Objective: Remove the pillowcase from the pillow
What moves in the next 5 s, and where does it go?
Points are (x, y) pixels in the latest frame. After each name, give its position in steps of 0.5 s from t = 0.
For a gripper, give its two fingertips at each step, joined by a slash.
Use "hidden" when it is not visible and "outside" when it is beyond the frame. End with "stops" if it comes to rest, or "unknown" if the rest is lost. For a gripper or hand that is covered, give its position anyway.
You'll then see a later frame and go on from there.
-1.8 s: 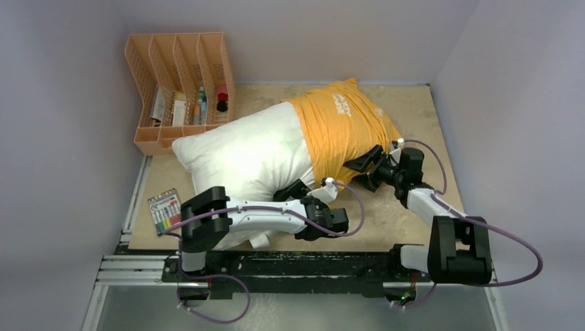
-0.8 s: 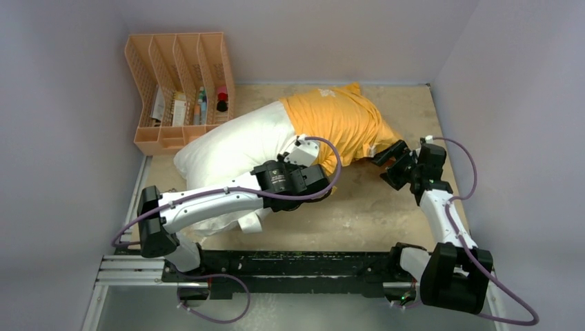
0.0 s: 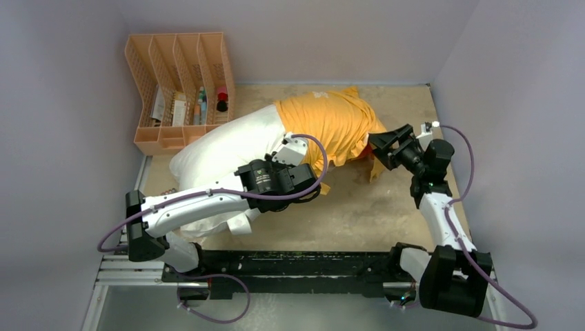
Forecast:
white pillow: (268, 158) (268, 158) (268, 158) (268, 158) (272, 158) (250, 161) (252, 164) (256, 166) (261, 166) (270, 175) (277, 182)
orange pillowcase: (332, 128) (332, 128) (332, 128) (332, 128) (342, 133) (340, 143) (335, 151) (332, 154) (336, 153) (338, 165) (352, 171)
robot's left gripper: (268, 173)/(269, 174) (267, 172)/(269, 173) (267, 173)/(269, 173) (267, 173)/(268, 174) (260, 170)/(262, 171) (231, 163)/(232, 163) (232, 168)/(234, 168) (235, 172)/(236, 172) (236, 178)/(237, 178) (241, 192)/(242, 192) (262, 220)/(267, 223)
robot's right gripper: (366, 136)/(371, 149) (371, 145)/(370, 161) (370, 134)/(368, 153) (372, 132)/(371, 146) (386, 135)/(386, 135) (421, 120)/(421, 120) (380, 129)/(391, 138) (366, 162)/(374, 176) (415, 131)/(415, 131) (398, 143)/(404, 154) (386, 138)/(395, 147)

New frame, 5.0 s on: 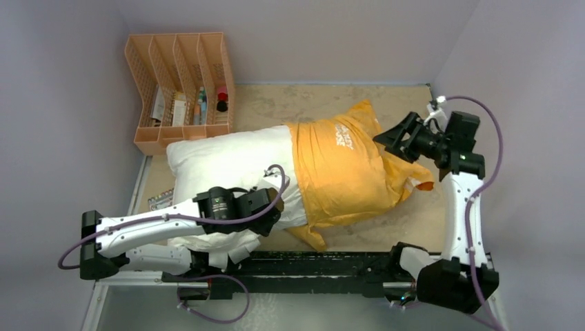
white pillow: (278, 183) (277, 187) (277, 188) (276, 202) (276, 204) (279, 203) (312, 183) (293, 186) (292, 190) (284, 195) (284, 195)
orange pillowcase: (353, 171) (348, 176) (344, 181) (351, 194) (353, 198) (354, 197) (382, 187) (365, 179) (364, 181) (356, 185) (356, 185)
robot's left gripper: (262, 218)/(272, 223) (237, 144)/(265, 145) (253, 158)/(257, 157) (248, 176)/(248, 176) (246, 179)/(247, 179) (241, 177)/(242, 177) (222, 189)/(224, 188) (262, 127)/(283, 130) (291, 160)/(292, 160) (273, 161)/(274, 162) (273, 162)/(274, 162)
robot's right gripper: (375, 138)/(385, 147) (340, 161)/(343, 162) (344, 170)/(346, 171) (366, 109)/(390, 120) (353, 141)/(371, 158) (369, 145)/(369, 145) (413, 135)/(413, 135) (379, 123)/(379, 123) (378, 123)/(379, 124) (386, 120)/(386, 120) (366, 123)/(381, 134)

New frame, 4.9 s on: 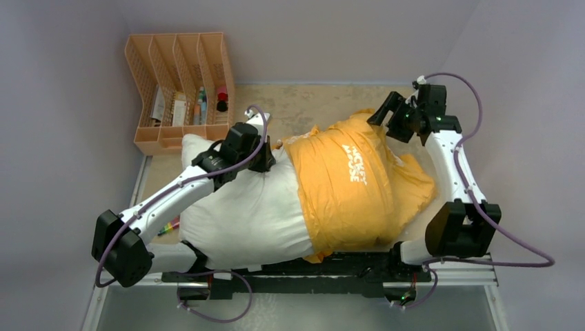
orange pillowcase: (356, 185) (355, 185) (356, 185) (356, 186) (365, 184) (367, 183) (362, 190) (363, 191) (366, 193) (369, 191) (371, 191)
robot's left gripper: (273, 162)/(274, 162) (268, 162)/(270, 162) (263, 164)/(264, 163) (262, 163)/(263, 162) (263, 163)/(264, 163) (258, 166)/(259, 166) (263, 170)/(264, 170) (262, 173)/(263, 174) (264, 173)/(265, 173) (260, 168)/(262, 168) (260, 148)/(274, 148)
robot's right gripper: (368, 121)/(386, 132) (405, 121)/(405, 121) (406, 116)/(417, 127) (344, 145)/(358, 148) (381, 140)/(381, 140) (398, 124)/(403, 126) (294, 135)/(313, 128) (303, 140)/(306, 139) (352, 131)/(352, 131) (355, 121)/(377, 121) (324, 166)/(346, 164)

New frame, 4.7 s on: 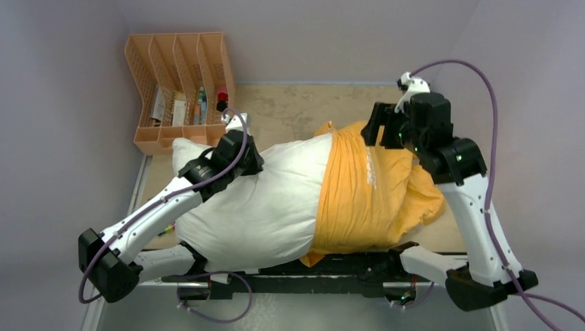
white pillow: (279, 198) (279, 196) (279, 197) (278, 195) (275, 190) (273, 187) (272, 188) (271, 189) (271, 186) (272, 177) (269, 174)
orange pillowcase: (370, 189) (371, 192) (371, 193) (372, 193) (373, 189) (371, 185) (372, 186) (375, 184) (377, 179) (375, 173) (372, 172)
robot's left gripper: (260, 160)/(261, 160) (255, 136)/(276, 137) (280, 177)/(302, 190) (289, 188)/(292, 190) (268, 169)/(269, 170) (261, 169)/(275, 171) (295, 186)/(310, 199) (306, 202)/(320, 219) (307, 202)/(307, 202) (289, 176)/(290, 177) (289, 176)/(290, 176)
robot's right gripper: (361, 131)/(384, 131) (317, 175)/(341, 174) (335, 173)/(355, 174) (345, 174)/(346, 174) (377, 161)/(377, 161) (344, 176)/(363, 178) (342, 203)/(354, 206) (351, 200)/(353, 201) (359, 191)/(360, 192) (360, 176)/(367, 178) (369, 178)/(392, 195)

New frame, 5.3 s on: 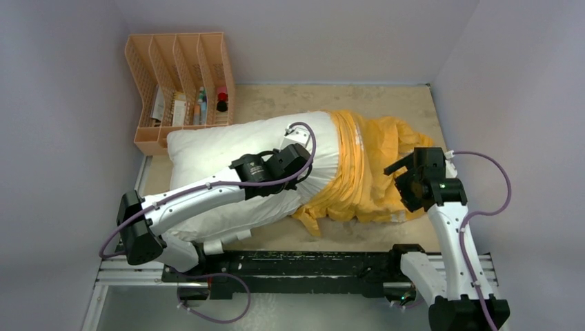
white pillow: (268, 174) (263, 171) (258, 169) (256, 174) (256, 176) (256, 176) (256, 175) (256, 174) (260, 174) (263, 175) (257, 172)
orange pillowcase: (369, 170) (365, 160) (360, 150) (369, 159) (366, 163) (367, 164) (373, 164) (379, 163) (385, 166) (388, 169) (382, 169)
robot's left gripper: (288, 174)/(289, 174) (290, 166)/(291, 167) (281, 169)/(282, 170) (263, 178)/(264, 178) (267, 181)/(268, 182) (267, 181)/(268, 182) (267, 181)/(268, 181) (268, 181)/(269, 181) (267, 175)/(281, 178) (334, 182)/(350, 201) (309, 176)/(311, 177)
robot's right gripper: (386, 173)/(401, 198) (368, 193)/(374, 219) (403, 163)/(403, 163) (422, 140)/(422, 140) (354, 168)/(369, 181) (335, 154)/(348, 163) (355, 152)/(355, 152) (393, 136)/(393, 136) (389, 139)/(389, 139) (390, 146)/(390, 146) (404, 143)/(404, 143)

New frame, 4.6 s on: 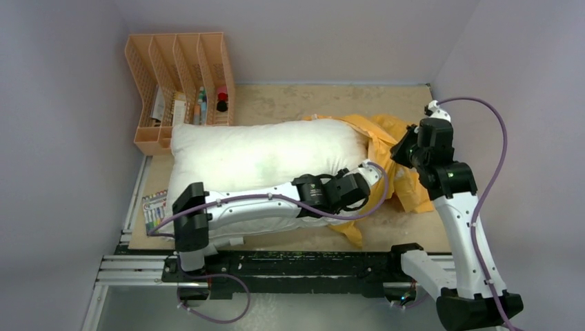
white pillow: (263, 176) (254, 171) (243, 170) (242, 169) (242, 169) (241, 168) (242, 169) (240, 166) (240, 166) (247, 172) (255, 178)
orange pillowcase: (388, 169) (382, 169) (382, 173) (379, 178) (380, 179) (380, 177) (381, 170) (376, 176) (380, 176) (389, 170) (398, 162)
robot's left gripper: (334, 189)/(340, 196) (293, 162)/(294, 163) (279, 156)/(280, 156) (271, 151)/(273, 152) (268, 150)/(269, 150) (263, 148)/(265, 149) (268, 151)/(270, 151) (261, 147)/(262, 147) (260, 147)/(261, 147) (277, 155)/(279, 155) (318, 176)/(319, 176)
robot's right gripper: (393, 148)/(393, 148) (406, 140)/(406, 140) (407, 142)/(408, 142) (355, 187)/(362, 188) (332, 193)/(355, 197) (364, 185)/(365, 186) (399, 124)/(399, 124) (341, 184)/(353, 187) (353, 189)/(357, 190) (413, 130)/(413, 130) (416, 168)/(419, 170)

